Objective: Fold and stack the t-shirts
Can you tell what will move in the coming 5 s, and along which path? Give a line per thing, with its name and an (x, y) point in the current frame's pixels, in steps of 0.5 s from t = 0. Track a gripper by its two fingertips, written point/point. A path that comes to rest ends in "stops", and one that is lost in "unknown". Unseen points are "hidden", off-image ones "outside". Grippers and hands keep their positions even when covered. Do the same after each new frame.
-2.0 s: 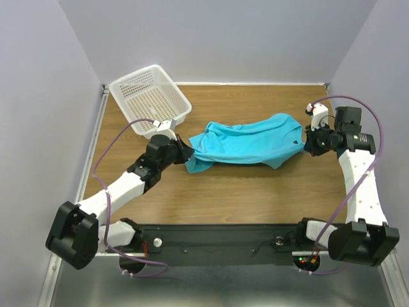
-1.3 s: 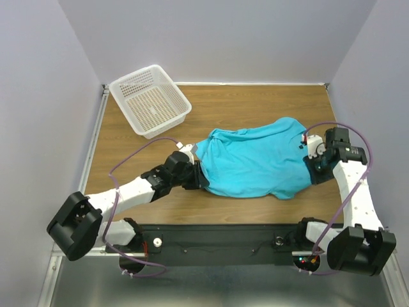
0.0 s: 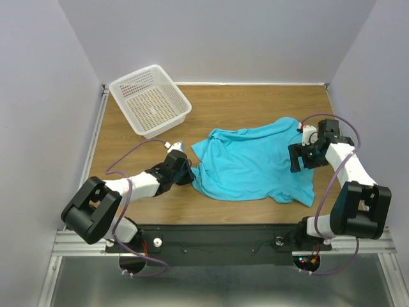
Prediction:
white plastic basket: (150, 101) (150, 101) (150, 101) (150, 101) (148, 101) (143, 101) (138, 101) (134, 100) stops
left gripper: (196, 177)/(194, 180) (190, 185)/(188, 187) (187, 161)/(180, 170) (200, 129)/(197, 136) (213, 110)/(210, 118) (208, 118)/(205, 125) (203, 126)/(199, 132) (199, 134)/(194, 139) (197, 143)/(193, 146) (194, 148)/(190, 150) (192, 148)/(190, 149)
right gripper: (289, 147)/(292, 171) (289, 143)/(293, 167) (289, 121)/(288, 145) (288, 118)/(283, 142) (289, 118)/(283, 142) (292, 116)/(285, 140) (294, 115)/(288, 139) (297, 114)/(290, 137) (297, 114)/(291, 138) (298, 113)/(292, 135) (300, 107)/(294, 129)

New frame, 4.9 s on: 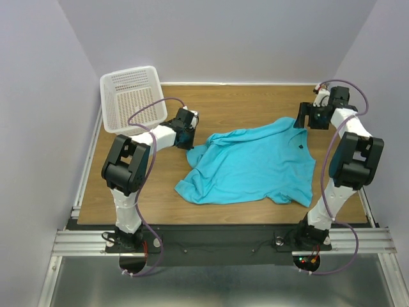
turquoise t-shirt: (252, 166) (252, 166) (252, 166) (250, 165) (247, 167) (248, 172) (248, 172) (248, 172) (249, 166) (255, 135) (255, 98)
left gripper: (192, 148)/(190, 149) (192, 148)/(190, 149) (192, 148)/(190, 149) (189, 143)/(187, 144) (184, 142)/(182, 144) (183, 155)/(181, 157) (182, 157)/(180, 159) (182, 158)/(180, 160) (181, 148)/(179, 150) (164, 111)/(162, 113) (117, 78)/(115, 79)
right gripper: (301, 105)/(295, 127) (299, 107)/(293, 128) (297, 110)/(294, 123) (299, 123)/(300, 126) (306, 146)/(308, 148) (305, 160)/(306, 171) (305, 139)/(303, 159) (302, 148)/(298, 159) (308, 142)/(309, 144) (345, 83)/(346, 87) (390, 43)/(390, 47)

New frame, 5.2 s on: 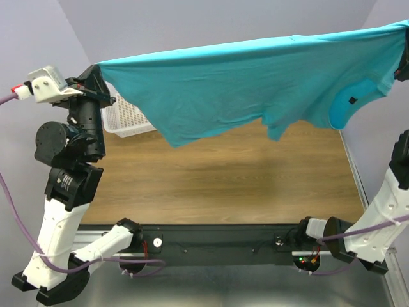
turquoise t-shirt: (256, 83) (249, 129) (242, 168) (243, 166) (246, 161) (246, 156) (246, 155) (246, 157) (245, 159) stops
left gripper: (98, 65)/(96, 66) (147, 91)/(145, 93) (191, 114)/(189, 116) (197, 111)/(195, 113) (197, 107)/(195, 109) (195, 105)/(193, 107) (192, 104)/(190, 106) (190, 107)/(188, 109) (188, 113)/(186, 114) stops
right gripper: (408, 27)/(408, 31) (358, 84)/(359, 87) (313, 135)/(314, 138) (308, 131)/(310, 133) (308, 121)/(309, 124) (308, 115)/(310, 118) (307, 118)/(308, 121) (308, 124)/(309, 127) (309, 133)/(310, 136) (311, 136)/(313, 139) (311, 136)/(312, 139)

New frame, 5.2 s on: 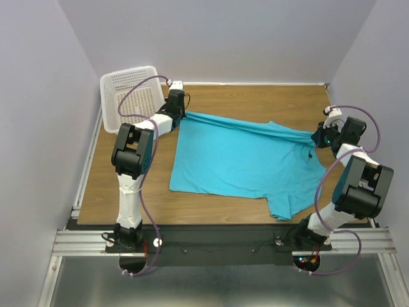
left gripper: (186, 116)/(184, 118) (186, 116)/(184, 118) (185, 118)/(183, 120) (185, 117)/(183, 119) (185, 117)/(183, 119) (185, 117)/(183, 119) (184, 120)/(182, 122) (184, 122)/(182, 124) (183, 124)/(181, 126) (183, 126)/(181, 128) (183, 129)/(181, 130)
right gripper: (311, 136)/(312, 139) (310, 136)/(311, 139) (312, 135)/(313, 138) (313, 125)/(314, 127) (311, 120)/(313, 123) (312, 123)/(313, 125) (312, 132)/(313, 135) stops

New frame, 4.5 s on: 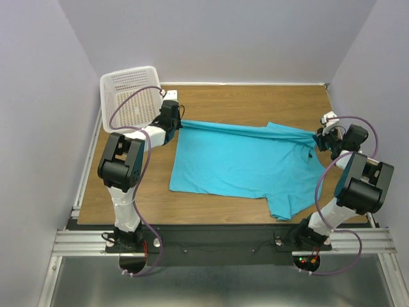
left gripper: (183, 126)/(181, 128) (183, 129)/(181, 130) (183, 119)/(179, 128) (180, 116)/(177, 132) (177, 122)/(175, 138) (179, 123)/(176, 139) stops
right gripper: (313, 136)/(314, 138) (312, 136)/(313, 138) (309, 133)/(314, 140) (307, 125)/(318, 134) (304, 125)/(318, 132) (301, 133)/(312, 139) (298, 142)/(306, 147) (296, 145)/(305, 149) (297, 140)/(309, 144) (299, 137)/(310, 141) (301, 135)/(308, 138)

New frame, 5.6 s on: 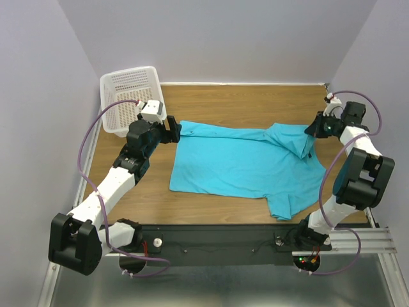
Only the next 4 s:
right gripper: (304, 131)/(306, 133) (302, 140)/(306, 142) (303, 137)/(309, 140) (303, 137)/(308, 139) (305, 137)/(307, 139) (306, 134)/(308, 136) (302, 151)/(304, 153) (303, 157)/(304, 159) (301, 167)/(303, 169)

